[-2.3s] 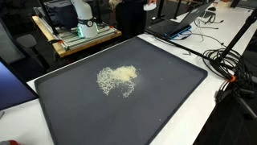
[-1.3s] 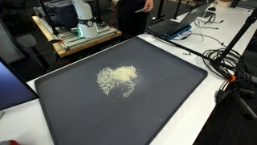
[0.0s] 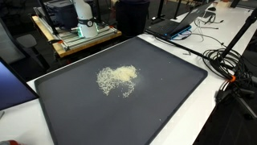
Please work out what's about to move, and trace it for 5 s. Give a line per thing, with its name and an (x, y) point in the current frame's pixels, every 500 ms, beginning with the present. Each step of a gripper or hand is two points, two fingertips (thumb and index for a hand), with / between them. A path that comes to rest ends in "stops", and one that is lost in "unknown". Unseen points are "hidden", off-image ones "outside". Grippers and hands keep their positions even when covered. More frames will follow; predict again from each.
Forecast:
white plastic scraper: hidden hidden hidden hidden (137, 1) (140, 2) (148, 21) (151, 33) (151, 34) (149, 35) (149, 37)
human hand on the right: outside outside (143, 5)/(141, 7) (149, 13)/(149, 15) (152, 12)/(153, 14) outside outside outside outside outside outside
human hand on the left: outside outside (117, 2)/(115, 4) (116, 5)/(115, 9) (115, 5)/(114, 9) (113, 2)/(112, 5) (112, 1)/(111, 3) outside outside outside outside
gripper: outside outside outside outside outside (134, 0)/(134, 0) (146, 25)/(146, 25) (146, 38)/(147, 38) (147, 37)/(147, 37) (145, 37)/(146, 38) (145, 39)/(146, 39)

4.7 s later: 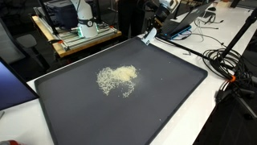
white plastic scraper: (149, 36) (148, 38) (146, 42) (142, 49) (138, 52) (136, 53) (129, 58) (119, 67) (108, 74) (98, 78) (89, 78)
gripper: (145, 38)/(145, 39) (145, 39)/(145, 39) (141, 44)/(142, 44) (137, 50)/(137, 50) (133, 52)/(133, 52) (131, 52)/(131, 52) (124, 58)/(124, 58) (114, 65)/(115, 65) (106, 72)/(107, 72) (100, 75)/(100, 75) (93, 74)/(93, 74)

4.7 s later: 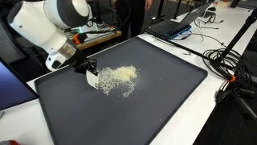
white plastic scraper: (93, 79) (86, 78) (85, 77) (84, 76) (84, 74) (84, 72) (86, 72) (87, 76) (84, 79) (80, 81) (76, 82)
gripper: (96, 75)/(96, 75) (91, 75)/(91, 74) (91, 75)/(92, 75) (90, 74)/(90, 74) (88, 72)/(89, 71) (89, 69)/(89, 69) (91, 70)/(91, 69) (93, 74)/(93, 73) (91, 76)/(91, 76) (86, 79)/(86, 78) (83, 80)/(83, 79)

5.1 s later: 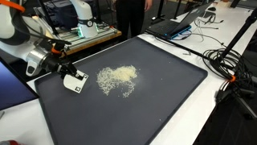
white plastic scraper: (76, 81) (75, 75) (79, 63) (92, 54) (101, 49) (106, 47) (118, 44) (125, 45) (129, 50) (129, 58) (128, 64)
gripper: (83, 79)/(83, 79) (81, 74)/(81, 74) (82, 66)/(83, 65) (91, 58)/(91, 58) (99, 55)/(99, 55) (101, 53)/(101, 53) (116, 49)/(116, 49) (123, 50)/(123, 49) (126, 55)/(126, 55) (126, 62)/(126, 62) (126, 67)/(126, 67)

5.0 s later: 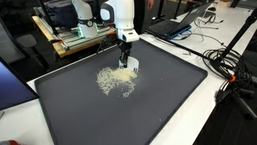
white plastic scraper: (128, 64) (129, 66) (129, 66) (128, 64) (124, 62) (120, 57) (119, 54) (119, 49) (121, 35) (130, 19) (133, 17)
gripper: (126, 67)/(126, 67) (126, 69)/(126, 69) (126, 69)/(126, 69) (126, 68)/(126, 68) (121, 66)/(121, 66) (118, 61)/(118, 61) (117, 57)/(117, 57) (117, 54)/(117, 54) (118, 41)/(118, 41) (128, 23)/(128, 23) (129, 23)/(129, 23)

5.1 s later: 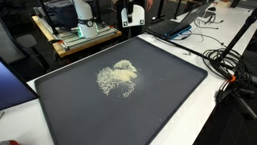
white plastic scraper: (133, 17) (139, 21) (145, 26) (148, 34) (148, 41) (146, 42) (145, 43) (144, 43) (144, 43) (142, 45) (138, 47)
human hand on the right: (147, 7)/(147, 11) (147, 6)/(147, 10) (147, 6)/(147, 9) outside (150, 4)/(151, 7) (148, 4)/(149, 7) (139, 3)/(139, 6) (136, 3)/(137, 5) outside outside outside
human hand on the left: (116, 1)/(114, 4) (116, 1)/(115, 4) (121, 2)/(120, 4) (130, 2)/(129, 5) (132, 1)/(130, 4) (132, 1)/(131, 3) (132, 1)/(133, 4) (133, 2)/(134, 4) (133, 1)/(134, 3) outside outside
gripper: (130, 22)/(130, 22) (139, 23)/(139, 23) (142, 31)/(142, 31) (145, 38)/(145, 38) (146, 44)/(146, 44) (143, 44)/(142, 44) (141, 44)/(141, 44) (140, 44)/(140, 44) (141, 44)/(140, 44) (144, 46)/(144, 46) (138, 50)/(138, 49)

